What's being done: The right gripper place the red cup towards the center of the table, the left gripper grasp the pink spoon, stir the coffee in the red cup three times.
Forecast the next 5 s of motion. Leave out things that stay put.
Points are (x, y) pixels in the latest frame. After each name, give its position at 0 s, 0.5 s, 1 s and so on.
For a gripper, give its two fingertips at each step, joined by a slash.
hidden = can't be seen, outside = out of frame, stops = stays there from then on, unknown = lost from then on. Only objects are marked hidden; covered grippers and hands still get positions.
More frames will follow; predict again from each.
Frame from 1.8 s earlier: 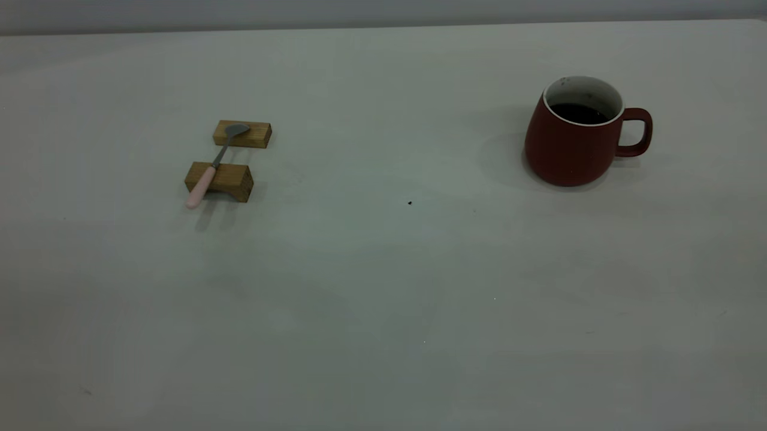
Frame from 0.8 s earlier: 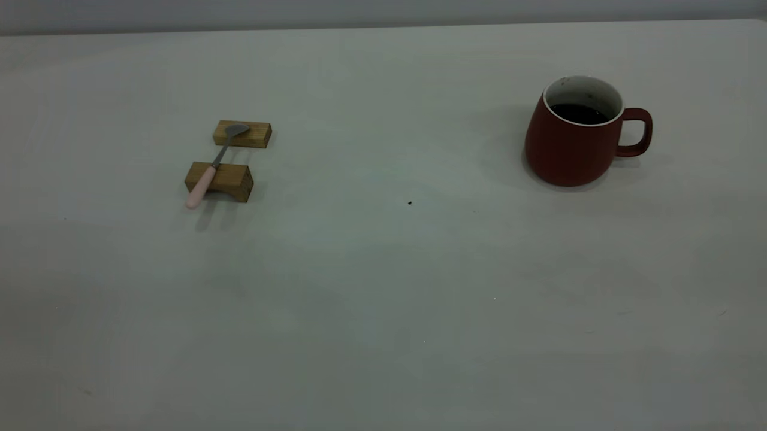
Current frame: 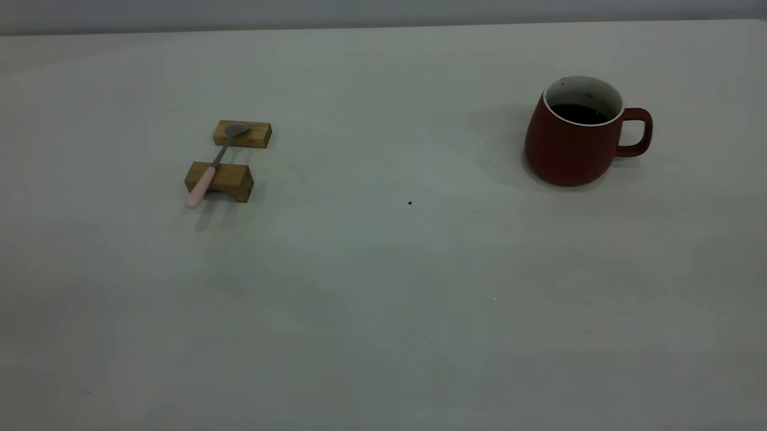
red cup: (580, 132) (580, 132) (580, 132) (580, 132) (580, 132) (580, 132) (580, 132) (551, 135) (507, 141) (464, 147) (415, 161)
robot's right gripper: outside outside outside outside outside (671, 138)/(700, 97) (645, 136)/(660, 93) (626, 155)/(635, 114) (577, 156)/(585, 117) (497, 164)/(507, 126) (440, 176)/(453, 137)

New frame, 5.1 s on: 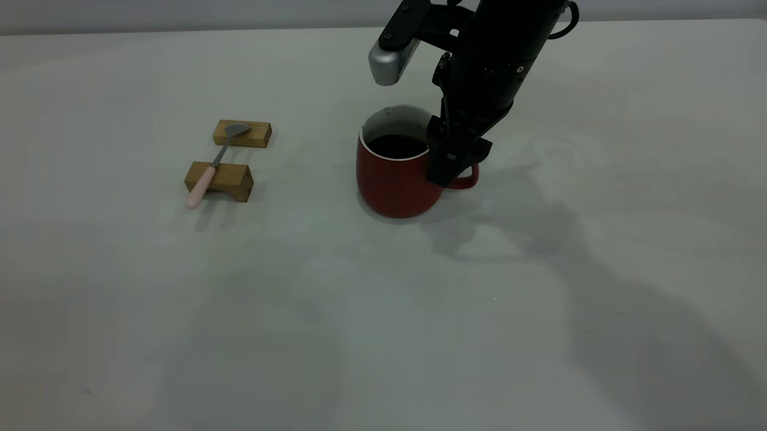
robot's right gripper: (437, 177)/(451, 140) (478, 50)/(506, 15) outside outside outside outside outside stops

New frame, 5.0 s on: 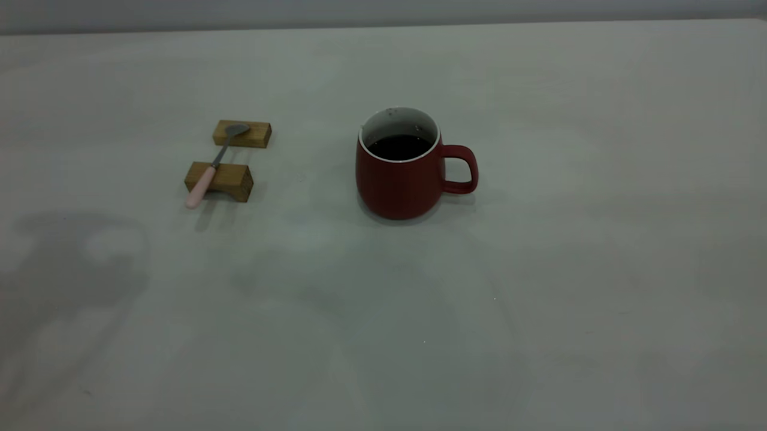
pink-handled spoon: (216, 165) (216, 165) (216, 165) (216, 164) (216, 163) hidden (267, 5) (333, 43) (398, 81) (401, 109) (398, 131)
robot's left gripper: outside (83, 119)/(148, 110) (153, 197)/(209, 194) (168, 226)/(217, 223) (190, 212)/(203, 212) (211, 37)/(226, 30) outside outside (450, 21)/(453, 14) (445, 81)/(449, 73) (466, 83)/(468, 74)

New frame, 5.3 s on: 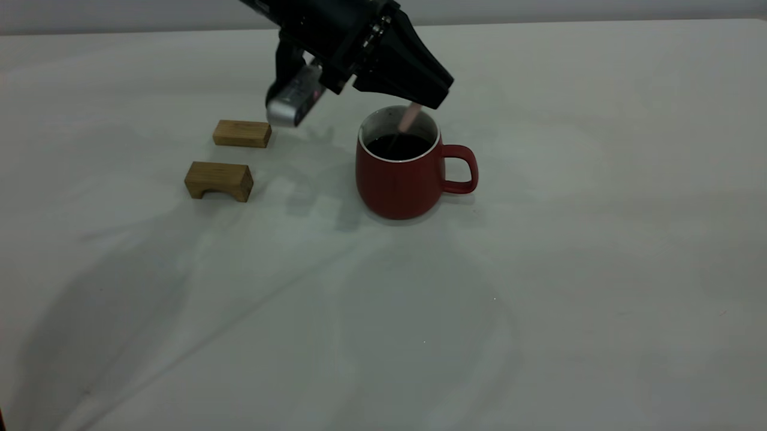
pink-handled spoon: (394, 142) (390, 139) (396, 135) (416, 129) (392, 130) (417, 135) (402, 144) (416, 148) stops
robot's left gripper: (445, 101)/(449, 94) (459, 71)/(463, 62) (432, 93)/(438, 83) (465, 108)/(469, 99) (437, 93)/(444, 83) (459, 103)/(466, 93) (440, 118)/(447, 108) (433, 93)/(450, 70) outside outside outside

